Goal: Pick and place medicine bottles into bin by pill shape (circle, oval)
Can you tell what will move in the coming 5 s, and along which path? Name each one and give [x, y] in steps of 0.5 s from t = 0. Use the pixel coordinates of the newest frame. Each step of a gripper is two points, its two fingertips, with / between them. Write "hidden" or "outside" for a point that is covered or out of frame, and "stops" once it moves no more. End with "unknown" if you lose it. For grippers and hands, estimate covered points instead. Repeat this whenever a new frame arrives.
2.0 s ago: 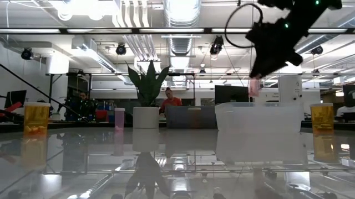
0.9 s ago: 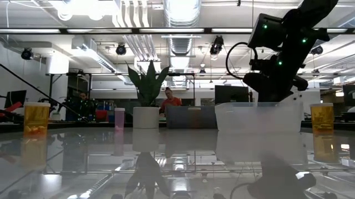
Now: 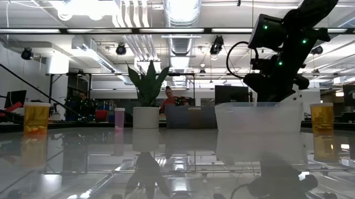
amber bottle with orange pills: [36, 119] [36, 119] [36, 119] [36, 119] [36, 119] [36, 119] [36, 119] [36, 119] [36, 119] [36, 119] [43, 113]
robot's left gripper: outside outside outside [151, 8]/outside [147, 28]/[153, 19] [82, 81]/[93, 77] [35, 87]/[48, 88] [32, 90]/[47, 91] [27, 101]/[44, 104] [30, 105]/[45, 107] [33, 105]/[44, 107]
robot's right gripper: [258, 109]/[267, 108] [257, 95]/[266, 95] [249, 72]/[255, 74] [243, 56]/[246, 59] [245, 45]/[241, 52] [244, 48]/[239, 55] [243, 47]/[239, 54] [243, 47]/[239, 54] [245, 50]/[241, 58] stops

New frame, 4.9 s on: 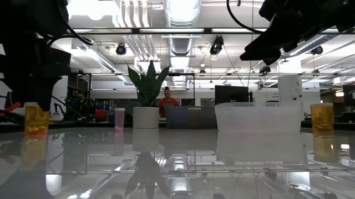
amber bottle with orange pills: [37, 119] [67, 89] [132, 53] [177, 65] [186, 84] [183, 96] [182, 100] stops
robot's left gripper: [32, 106]/[43, 108] [66, 77]/[74, 75] [137, 44]/[139, 39] [184, 53]/[188, 51] [181, 79]/[187, 79] [178, 88]/[184, 90] [177, 90]/[182, 92] stops
robot's right gripper: [245, 51]/[241, 58] [248, 57]/[244, 64] [254, 44]/[247, 51] [261, 20]/[253, 27] [260, 23]/[254, 29] stops

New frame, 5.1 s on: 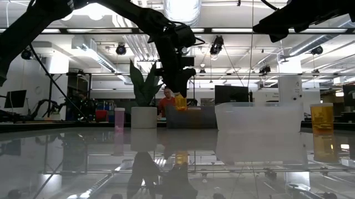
amber bottle with orange pills: [180, 102] [180, 102] [185, 122] [189, 123] stops
robot's left gripper: [177, 92]/[183, 94] [177, 92]/[183, 94] [177, 92]/[184, 94] [177, 92]/[184, 94] [184, 78]/[191, 79] [201, 39]/[207, 36] [194, 17]/[197, 14] [171, 17]/[173, 13] [154, 20]/[155, 17] [149, 20]/[148, 17] [148, 19]/[148, 16]
robot's right gripper: [260, 24]/[254, 29] [260, 24]/[254, 29] [260, 26]/[254, 30] [260, 26]/[254, 31] [260, 26]/[254, 31] [258, 27]/[253, 33] [256, 32]/[253, 40] [264, 23]/[260, 36] [306, 43]/[308, 54] outside outside

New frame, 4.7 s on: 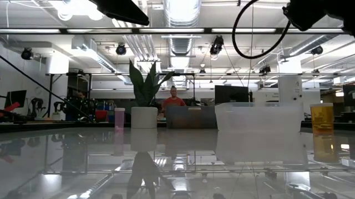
slim amber medicine bottle: hidden hidden hidden hidden [349, 100] [315, 82] [253, 69] [254, 91] [259, 109] [262, 117] [262, 118]
robot's left gripper: [149, 20]/[148, 16] [148, 18]/[147, 14] [146, 20]/[145, 17] [138, 21]/[137, 18] [132, 14]/[131, 10] stops
robot's right gripper: outside outside outside outside outside [294, 51]/[298, 58] [252, 58]/[254, 63] [253, 82]/[255, 84] [256, 100]/[259, 101] [256, 107]/[259, 109] [256, 107]/[261, 110]

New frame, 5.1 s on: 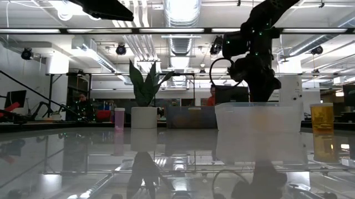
robot's right gripper: [255, 106]/[260, 109] [251, 89]/[257, 93] [257, 66]/[262, 71] [283, 47]/[288, 56] [299, 46]/[297, 56] [245, 61]/[243, 65] [266, 69]/[271, 69] [295, 83]/[308, 79] [305, 95]/[328, 90] [306, 101]/[330, 96] [306, 103]/[330, 98]

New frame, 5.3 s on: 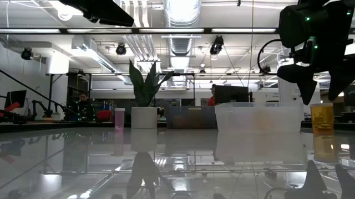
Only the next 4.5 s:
wide amber medicine bottle: [322, 118] [322, 118] [321, 118] [321, 113] [301, 99] [250, 84] [217, 83] [211, 99] [209, 108] [209, 114]
robot's right gripper: [308, 105]/[333, 100] [309, 110]/[332, 105] [309, 111]/[329, 106] [311, 110]/[327, 106] [298, 84]/[311, 80] [235, 59]/[245, 60] [211, 79]/[219, 77] [204, 89]/[212, 88] [203, 102]/[210, 100] [203, 109]/[211, 106]

